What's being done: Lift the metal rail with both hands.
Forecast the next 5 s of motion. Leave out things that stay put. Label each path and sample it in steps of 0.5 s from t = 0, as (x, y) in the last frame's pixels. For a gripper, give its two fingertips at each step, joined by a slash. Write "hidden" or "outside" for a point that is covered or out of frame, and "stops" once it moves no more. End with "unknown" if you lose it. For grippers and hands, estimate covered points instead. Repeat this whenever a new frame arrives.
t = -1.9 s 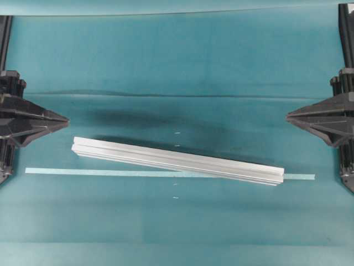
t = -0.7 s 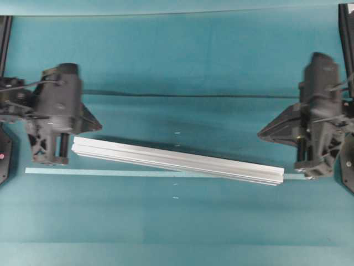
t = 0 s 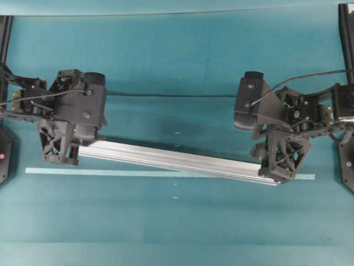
silver metal rail: (178, 161) (178, 161) (178, 161) (178, 161) (178, 161) (178, 161) (178, 161) (178, 160) (178, 159) (179, 152) (182, 135)
robot's left gripper: (113, 121)/(109, 139) (115, 117)/(108, 155) (117, 124)/(110, 160) (119, 129)/(113, 164) (119, 133)/(113, 167) (120, 135)/(114, 169) (119, 136)/(113, 168) (117, 145)/(115, 158) (117, 146)/(114, 158) (109, 137)/(107, 150) (99, 121)/(97, 137)
robot's right gripper: (247, 161)/(251, 137) (243, 175)/(249, 138) (240, 180)/(246, 144) (239, 188)/(244, 153) (242, 189)/(247, 154) (240, 190)/(245, 156) (241, 190)/(246, 157) (243, 181)/(244, 167) (242, 182)/(245, 168) (249, 174)/(251, 159) (268, 152)/(270, 135)

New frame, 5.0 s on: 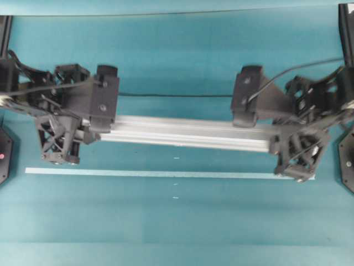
silver metal rail: (182, 134) (186, 114) (187, 109) (186, 108) (180, 131) (177, 141) (176, 148) (176, 153) (176, 158) (176, 160) (175, 161)
robot's left gripper: (99, 121)/(96, 137) (87, 106)/(85, 125) (83, 98)/(81, 118) (82, 103)/(80, 122) (97, 126)/(95, 143) (103, 134)/(101, 148) (107, 143)/(105, 156) (109, 148)/(107, 161) (107, 153)/(105, 165) stops
robot's right gripper: (269, 151)/(271, 134) (291, 134)/(293, 114) (304, 121)/(306, 99) (293, 126)/(295, 105) (271, 144)/(272, 126) (258, 153)/(260, 137) (251, 160)/(252, 145) (250, 165)/(251, 151) (248, 168)/(249, 154) (244, 173)/(245, 159) (245, 174)/(246, 161)

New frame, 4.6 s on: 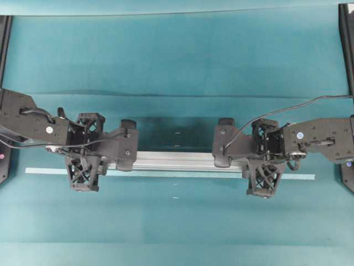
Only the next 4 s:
robot's left gripper: (105, 154)/(103, 166) (105, 153)/(103, 165) (106, 154)/(104, 166) (112, 155)/(111, 167) (113, 147)/(109, 179) (111, 146)/(107, 179) (101, 134)/(97, 170) (76, 116)/(71, 157) (67, 101)/(63, 145)
robot's right gripper: (245, 174)/(245, 160) (245, 174)/(246, 160) (244, 175)/(244, 161) (244, 175)/(244, 161) (245, 186)/(247, 152) (241, 176)/(244, 142) (238, 161)/(243, 124) (252, 150)/(256, 109) (286, 135)/(286, 88)

